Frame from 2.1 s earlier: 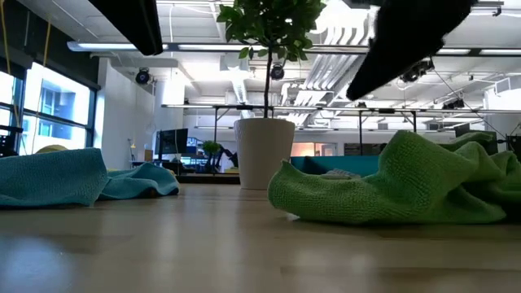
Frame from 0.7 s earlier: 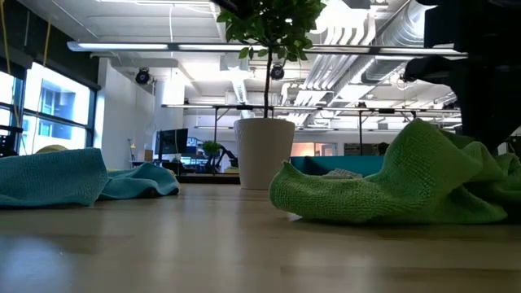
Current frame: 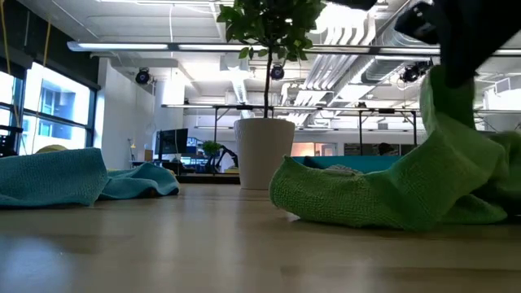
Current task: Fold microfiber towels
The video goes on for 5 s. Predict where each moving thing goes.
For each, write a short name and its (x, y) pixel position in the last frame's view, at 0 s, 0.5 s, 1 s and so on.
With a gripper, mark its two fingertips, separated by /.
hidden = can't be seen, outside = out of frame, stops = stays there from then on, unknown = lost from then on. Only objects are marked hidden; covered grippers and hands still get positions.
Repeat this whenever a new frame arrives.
green microfiber towel: (427, 172) (433, 143) (434, 140) (428, 138) (415, 135) (409, 131) (389, 115) (349, 95) (311, 89) (289, 90) (291, 88)
robot's left gripper: outside (388, 15)/(402, 3) (403, 23)/(417, 7) (386, 123)/(395, 118) (334, 159)/(333, 158) (291, 172)/(291, 174) (244, 116)/(244, 116) (222, 18)/(222, 18) outside outside outside
robot's right gripper: (448, 86)/(448, 86) (436, 2)/(436, 2) outside (444, 3)/(444, 3) outside outside outside (395, 1)/(395, 1) outside outside outside

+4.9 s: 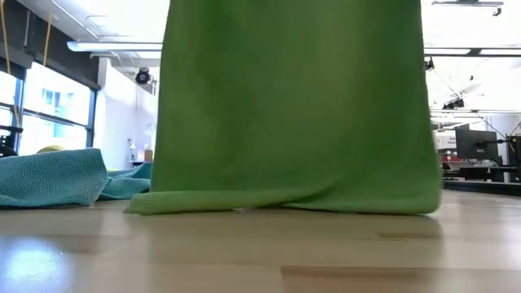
green microfiber towel: (295, 90) (278, 83) (286, 93) (294, 102) (291, 142) (282, 169) (283, 176) (282, 179) (282, 190) (282, 197) (281, 197)
robot's left gripper: outside outside outside outside (198, 69)/(198, 69) (202, 128)/(202, 128) (207, 133)/(207, 133) (191, 150)/(191, 150) (203, 146)/(202, 147) (177, 150)/(167, 154) (179, 186)/(167, 190)
robot's right gripper: outside outside outside (485, 37)/(485, 37) (411, 74)/(411, 74) (367, 127)/(367, 127) (360, 141)/(359, 141) (351, 141)/(351, 140) (367, 153)/(362, 149) (393, 172)/(390, 168) (399, 188)/(404, 191)

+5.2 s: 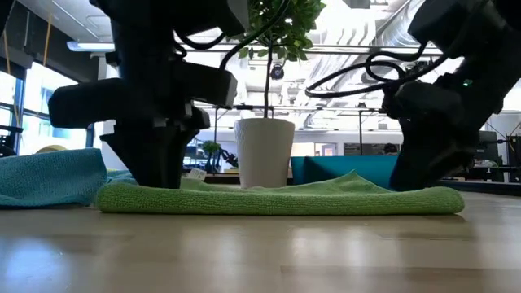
green microfiber towel: (281, 198) (297, 199) (308, 198) (335, 197) (394, 184) (406, 176) (393, 171) (377, 175) (367, 184) (364, 191) (364, 191)
robot's left gripper: (171, 194)/(160, 198) (188, 196)/(181, 199) (195, 192)/(190, 195) (214, 157)/(215, 158) (206, 152)/(205, 155) (186, 156)/(179, 161) (119, 154)/(101, 162) (107, 150)/(87, 159) (108, 149)/(89, 158) (109, 149)/(90, 157) (113, 149)/(96, 157)
robot's right gripper: (390, 188)/(398, 195) (378, 199)/(392, 207) (387, 205)/(389, 205) (409, 206)/(409, 206) (453, 154)/(453, 154) (406, 151)/(406, 151) (349, 144)/(350, 144) (323, 146)/(323, 146) (287, 138)/(300, 139) (371, 168)/(376, 162) (341, 131)/(345, 135)

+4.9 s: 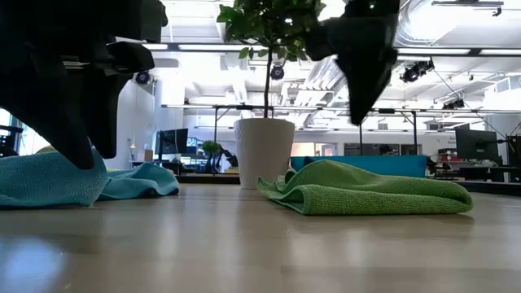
green microfiber towel: (364, 191) (364, 191) (364, 190) (362, 187) (363, 193) (364, 195) (365, 195) (366, 195) (366, 193) (372, 177) (406, 153)
robot's left gripper: (112, 149)/(94, 157) (117, 149)/(100, 158) (133, 151)/(120, 159) (133, 151)/(119, 159) (134, 151)/(121, 159) (136, 151)/(123, 158) (138, 151)/(125, 158) (142, 150)/(129, 158) (142, 150)/(129, 158) (138, 152)/(124, 159) (135, 153)/(120, 160)
robot's right gripper: (352, 125)/(355, 127) (355, 167)/(357, 172) (346, 154)/(345, 167) (341, 130)/(337, 147) (342, 159)/(335, 173) (364, 182)/(345, 187) (380, 193)/(362, 185) (391, 221)/(370, 207) (373, 218)/(372, 217) (366, 169)/(366, 169) (402, 111)/(402, 111)

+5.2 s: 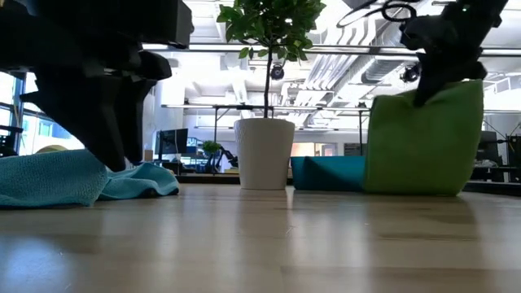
green microfiber towel: (422, 142) (448, 139) (459, 118) (428, 130) (392, 146) (370, 157) (363, 161) (361, 161) stops
robot's left gripper: (139, 153)/(126, 160) (154, 154)/(143, 161) (156, 153)/(144, 160) (160, 151)/(148, 159) (156, 151)/(145, 159) (147, 160)/(135, 168) (147, 160)/(136, 168) (147, 160)/(136, 168) (154, 159)/(145, 167) (162, 162)/(155, 169) (162, 162)/(155, 169)
robot's right gripper: (416, 107)/(416, 107) (449, 116)/(449, 116) (447, 80)/(447, 80) (435, 117)/(435, 117) (355, 126)/(355, 126) (341, 146)/(342, 146) (327, 155)/(327, 155) (311, 145)/(319, 148) (351, 148)/(353, 146) (379, 166)/(380, 163) (375, 171)/(376, 166)

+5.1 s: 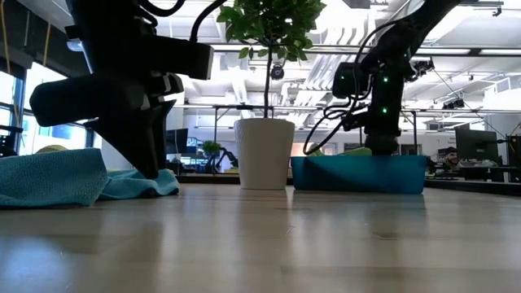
light blue microfiber towel: (75, 180) (75, 180) (75, 180) (75, 180) (75, 180) (75, 181) (88, 189) (100, 192) (102, 193) (117, 193) (151, 192)
yellow microfiber towel: (50, 168) (50, 168) (50, 168) (50, 168) (50, 168) (50, 168) (50, 172) (58, 174) (60, 174) (72, 175) (98, 178)
robot's left gripper: (162, 162)/(155, 169) (162, 162)/(155, 169) (162, 162)/(155, 169) (162, 159)/(155, 167) (100, 125)/(84, 127) (27, 171)/outside (97, 195)/(81, 204) (275, 127)/(274, 117) (146, 155)/(134, 154) (167, 202)/(160, 210) (280, 185)/(284, 187)
robot's right gripper: (376, 171)/(377, 167) (377, 173)/(377, 173) (383, 163)/(383, 163) (388, 155)/(389, 153) (348, 113)/(347, 117) (344, 70)/(338, 77) (341, 39)/(338, 48) (337, 36)/(334, 44) (338, 37)/(335, 45) (338, 58)/(334, 63) (352, 123)/(344, 121)

